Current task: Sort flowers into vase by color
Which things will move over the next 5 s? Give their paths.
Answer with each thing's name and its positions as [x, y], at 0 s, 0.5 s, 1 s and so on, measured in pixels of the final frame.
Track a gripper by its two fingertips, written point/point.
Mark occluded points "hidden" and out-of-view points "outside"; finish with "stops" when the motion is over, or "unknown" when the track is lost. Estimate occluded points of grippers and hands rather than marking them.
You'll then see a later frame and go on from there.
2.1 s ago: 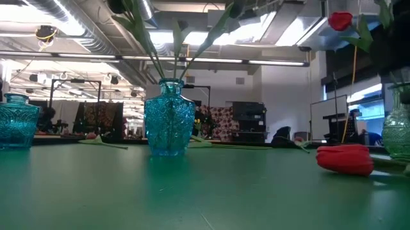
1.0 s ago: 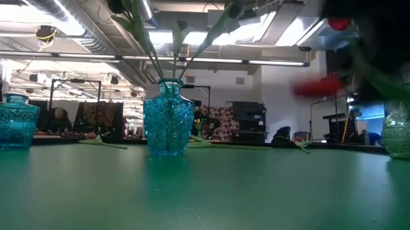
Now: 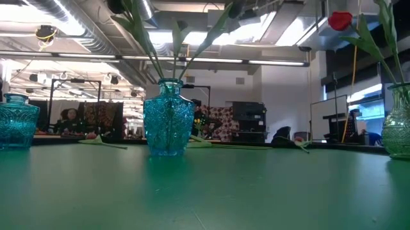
red tulip: hidden hidden [377, 19] [379, 26] [381, 35] [381, 36] [379, 37] stops
robot's left gripper: outside outside outside outside outside outside outside [142, 23]/[147, 16] [137, 73]/[142, 70] [147, 94]/[151, 90] [157, 108]/[160, 105]
robot's right gripper: outside outside outside outside outside outside/[360, 0] [376, 13]/[368, 30] outside/[381, 16] outside outside outside

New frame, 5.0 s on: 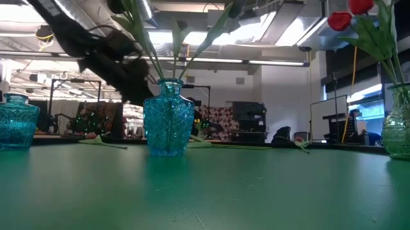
red tulip: [211, 145] [211, 145] [211, 145] [200, 142] [183, 89] [165, 23] hidden hidden hidden hidden hidden
robot's left gripper: [157, 108]/[160, 105] [177, 120]/[179, 119] [182, 139]/[183, 139] [169, 148]/[169, 148] [160, 120]/[160, 120] [158, 36]/[158, 36] outside outside outside outside outside

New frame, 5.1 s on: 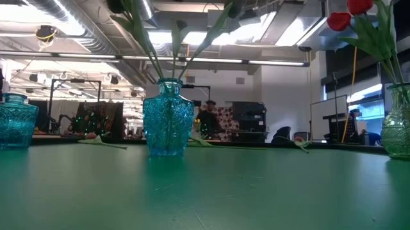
red tulip: hidden hidden hidden hidden hidden [378, 20] [379, 32] [377, 36] [375, 37] [380, 37] [385, 37]
robot's right gripper: outside outside outside outside outside outside [349, 2]/[349, 3] [347, 15]/[347, 15] [350, 22]/[349, 23] [362, 21]/[360, 25] [370, 21]/[365, 31]

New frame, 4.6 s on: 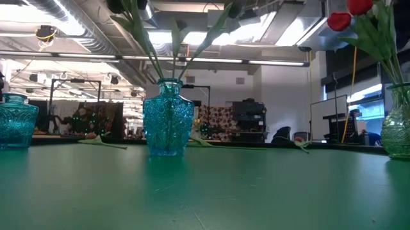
pink tulip: [99, 141] [99, 141] [99, 141] [99, 141] [99, 141] [98, 141] [98, 142] [97, 133] [91, 89] [84, 45] [66, 27]
robot's left gripper: outside outside [174, 3]/outside [136, 61]/[146, 56] [95, 106]/[108, 107] [87, 124]/[98, 126] [86, 142]/[97, 143] [93, 144]/[95, 144] [117, 120]/[117, 120] [119, 37]/[120, 37] outside
robot's right gripper: [364, 22]/[362, 26] [375, 19]/[369, 31] outside/[394, 11] outside outside outside outside outside outside outside outside

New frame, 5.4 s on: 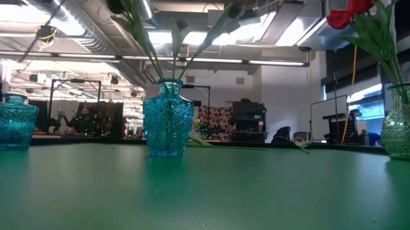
pink tulip: [45, 27] [28, 31] [44, 39] [48, 39] [52, 41] [55, 43] stops
robot's left gripper: outside outside outside [70, 8]/[70, 7] [56, 24]/[54, 16] outside outside outside outside outside outside

